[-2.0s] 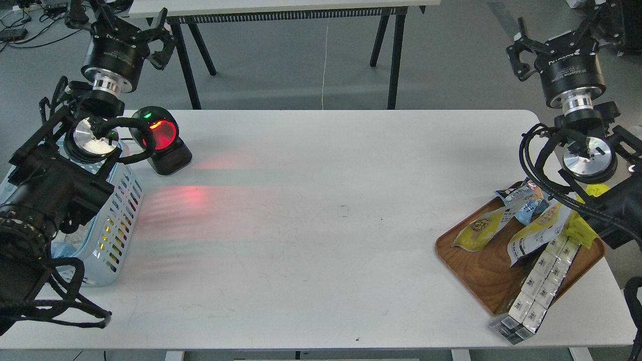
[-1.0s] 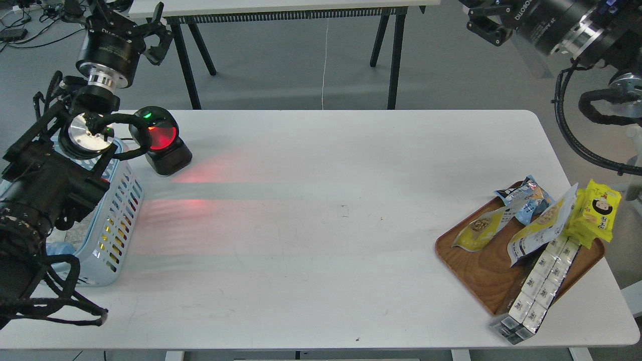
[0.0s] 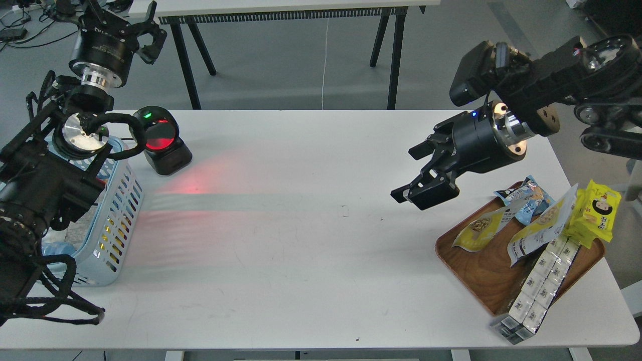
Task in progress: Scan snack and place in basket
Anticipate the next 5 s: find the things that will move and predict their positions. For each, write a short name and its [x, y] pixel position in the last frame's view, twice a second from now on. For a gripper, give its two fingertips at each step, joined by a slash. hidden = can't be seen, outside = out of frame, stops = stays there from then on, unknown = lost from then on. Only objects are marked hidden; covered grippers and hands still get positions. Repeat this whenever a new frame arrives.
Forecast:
yellow and white snack pouch: [488, 225] [488, 225] [488, 225] [486, 223] [484, 224] [452, 184] [367, 158] [300, 182] [288, 205] [295, 211] [307, 218]
robot's right gripper: [394, 189]/[412, 151] [475, 226]/[473, 186] [507, 224]/[508, 197] [494, 215]/[495, 199] [493, 209]/[493, 209] [468, 173]/[468, 173] [380, 140]/[380, 140] [306, 162]/[306, 162] [291, 192]/[291, 191] [297, 197]/[298, 195] [302, 194]/[303, 165]

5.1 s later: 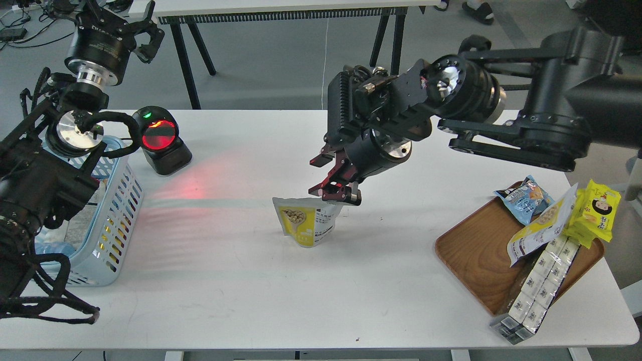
yellow and white snack pouch: [309, 219] [309, 219] [309, 219] [309, 219] [309, 219] [309, 219] [309, 218] [305, 208] [269, 179] [214, 168] [209, 165]
robot's left gripper: outside/[159, 6] outside outside outside [364, 149]/[340, 108] [329, 205]/[315, 170] [322, 203]/[319, 197] [317, 197]/[317, 197] [270, 160]/[270, 160] [216, 150]/[216, 150] [211, 148]/[211, 148]
robot's right gripper: [309, 192]/[311, 162] [350, 144]/[369, 105] [414, 19]/[435, 34] outside outside/[536, 8] outside/[526, 27] outside/[519, 28] outside/[519, 26] stops

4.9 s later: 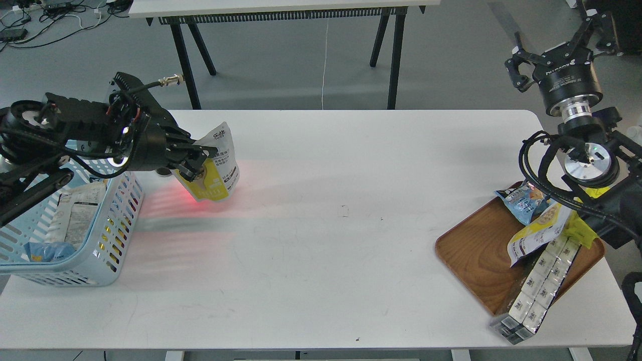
yellow and white snack pouch: [209, 165] [211, 162] [206, 161] [211, 158] [207, 149] [164, 136] [111, 146] [72, 155] [81, 178] [86, 178] [97, 178]
robot's left gripper: [211, 147]/[211, 147] [213, 144]/[213, 144] [209, 143]/[209, 143] [213, 141]/[213, 141] [215, 139]/[215, 139] [147, 94]/[146, 93] [54, 111]/[53, 110] [62, 131]/[61, 130] [82, 138]/[49, 111] [137, 8]/[115, 21] outside
robot's right gripper: outside/[524, 26] outside/[524, 25] outside/[526, 24] outside/[527, 22] outside/[526, 22] outside/[527, 22] outside/[524, 24] outside/[529, 23] outside/[528, 24] outside/[540, 10] outside

